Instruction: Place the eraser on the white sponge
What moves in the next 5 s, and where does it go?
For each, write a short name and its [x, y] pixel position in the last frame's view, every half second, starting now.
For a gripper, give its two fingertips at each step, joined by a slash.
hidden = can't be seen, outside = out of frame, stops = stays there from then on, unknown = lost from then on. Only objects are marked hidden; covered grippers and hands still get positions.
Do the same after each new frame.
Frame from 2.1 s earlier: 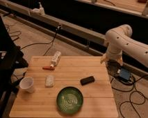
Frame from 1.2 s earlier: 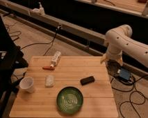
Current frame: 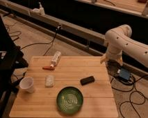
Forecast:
robot's right gripper: [103, 64]/[121, 65] [96, 66]/[113, 65] [87, 73]/[103, 73] [83, 78]/[98, 76] [83, 77]/[98, 75] [79, 77]/[93, 74] [79, 79]/[93, 77] [82, 79]/[96, 76] [82, 80]/[95, 78] [82, 81]/[95, 79] [84, 82]/[94, 81]

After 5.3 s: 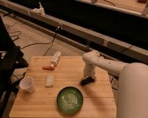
black eraser: [87, 81] [85, 76] [79, 72] [68, 72] [57, 72] [56, 73] [52, 74] [48, 77] [48, 78] stops
robot's right gripper: [86, 82]/[91, 82] [87, 76]/[88, 76] [81, 72]/[82, 72] [65, 69]/[66, 69] [57, 72]/[58, 72] [58, 73]/[59, 72] [54, 74]/[55, 74] [46, 79]/[54, 75] [44, 81]/[56, 75] [44, 81]/[56, 74] [45, 78]/[57, 72]

